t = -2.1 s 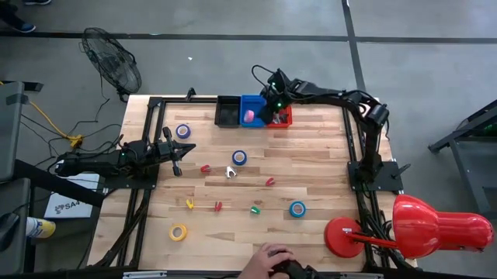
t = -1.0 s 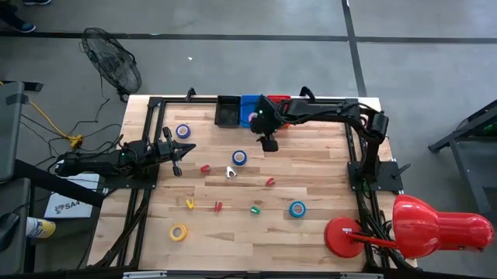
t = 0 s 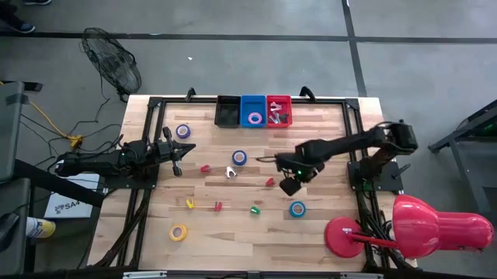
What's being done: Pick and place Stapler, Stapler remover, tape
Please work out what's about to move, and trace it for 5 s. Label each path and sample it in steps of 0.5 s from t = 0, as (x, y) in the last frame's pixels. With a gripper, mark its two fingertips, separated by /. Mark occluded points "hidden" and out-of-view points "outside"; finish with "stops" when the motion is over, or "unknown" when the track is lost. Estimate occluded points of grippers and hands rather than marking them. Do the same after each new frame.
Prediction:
light blue tape roll: (297, 209) (297, 209) (297, 209) hidden hidden (267, 158) (252, 109) (248, 103) (250, 105) stops
robot's right gripper: (294, 189)/(302, 183) (302, 206)/(308, 198) (300, 208)/(306, 200) (303, 208)/(307, 204) (296, 200)/(297, 199) (271, 155)/(272, 154) (262, 108)/(263, 107) (255, 103)/(256, 102) (260, 103)/(262, 103) (261, 103)/(262, 103) (257, 106)/(263, 103)

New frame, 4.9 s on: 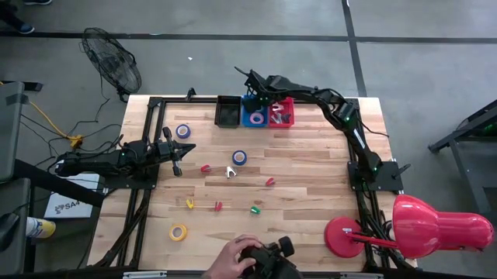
robot's left gripper: (195, 145)/(195, 145) (195, 145)/(195, 145) (195, 145)/(195, 145) (195, 145)/(195, 145) (195, 145)/(195, 145) (196, 147)/(196, 147) (196, 153)/(196, 153) (197, 142)/(199, 153) (213, 153)/(212, 165) (219, 155)/(215, 162) (226, 156)/(220, 161)
robot's right gripper: (258, 105)/(263, 103) (252, 105)/(259, 101) (263, 122)/(268, 114) (287, 146)/(290, 137) (290, 156)/(293, 147) (283, 152)/(287, 144) (283, 150)/(288, 142) (285, 151)/(289, 143) (288, 153)/(291, 144) (290, 154)/(293, 145) (291, 156)/(294, 147)

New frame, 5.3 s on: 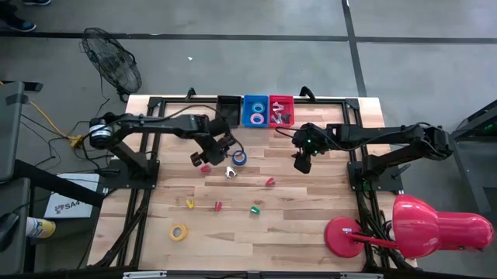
robot's left gripper: (227, 158)/(218, 163) (231, 165)/(221, 168) (233, 166)/(224, 170) (234, 169)/(225, 173) (236, 170)/(230, 174) (236, 173)/(232, 176) (240, 169)/(237, 172) (264, 139)/(262, 143) (270, 128)/(269, 132) stops
robot's right gripper: (291, 156)/(294, 148) (292, 157)/(294, 148) (292, 158)/(295, 149) (292, 158)/(295, 149) (292, 158)/(295, 149) (292, 158)/(295, 149) (291, 158)/(294, 149) (279, 148)/(281, 138) (276, 141)/(278, 130) (274, 138)/(276, 128) (274, 134)/(275, 129)

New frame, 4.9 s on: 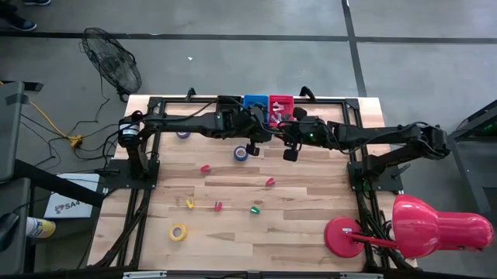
robot's left gripper: (272, 127)/(271, 131) (270, 122)/(268, 129) (256, 120)/(254, 128) (238, 115)/(237, 123) (231, 125)/(230, 133) (227, 124)/(227, 132) (221, 125)/(223, 133) (223, 129)/(225, 138) stops
robot's right gripper: (274, 134)/(275, 130) (274, 134)/(275, 129) (283, 124)/(285, 120) (280, 117)/(283, 115) (280, 116)/(284, 113) (281, 115)/(287, 110) (279, 114)/(286, 107) (277, 132)/(278, 123) (282, 168)/(277, 158) (274, 178)/(268, 168) (273, 183)/(267, 174)

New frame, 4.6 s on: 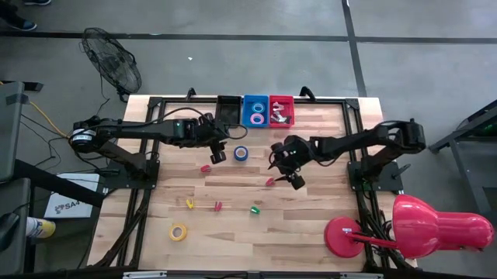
pink mini stapler: (270, 182) (270, 182) (270, 182) (270, 182) (270, 183) (270, 183) (258, 189) (255, 191) (255, 191) (254, 190) (253, 186)
robot's right gripper: (273, 180)/(268, 170) (273, 184)/(267, 174) (275, 188)/(268, 179) (275, 187)/(269, 178) (275, 185)/(271, 180) (274, 183)/(272, 180) (273, 181)/(273, 180) (269, 183)/(264, 175) (263, 188)/(258, 180) (262, 189)/(258, 184) (260, 186)/(260, 186)

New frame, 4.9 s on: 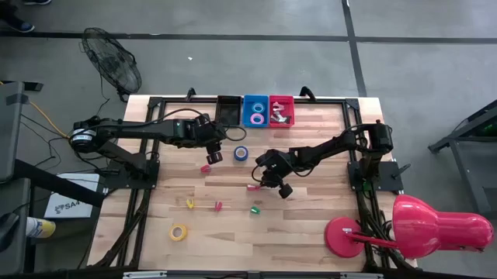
pink mini stapler: (253, 188) (253, 179) (251, 159) (250, 141) (250, 130) (246, 124) (245, 118) (244, 115) (244, 113) (243, 113) (242, 119)
robot's left gripper: (219, 134)/(221, 142) (221, 133)/(224, 141) (242, 135)/(242, 144) (244, 134)/(244, 143) (242, 123)/(244, 135) (240, 121)/(244, 133) (236, 115)/(241, 126) stops
robot's right gripper: (260, 186)/(259, 185) (262, 181)/(262, 181) (261, 162)/(261, 162) (258, 142)/(258, 142) (256, 134)/(256, 134) (252, 128)/(252, 128) (254, 122)/(254, 122) (250, 120)/(250, 120) (252, 114)/(252, 114) (250, 118)/(250, 118) (247, 124)/(247, 124)

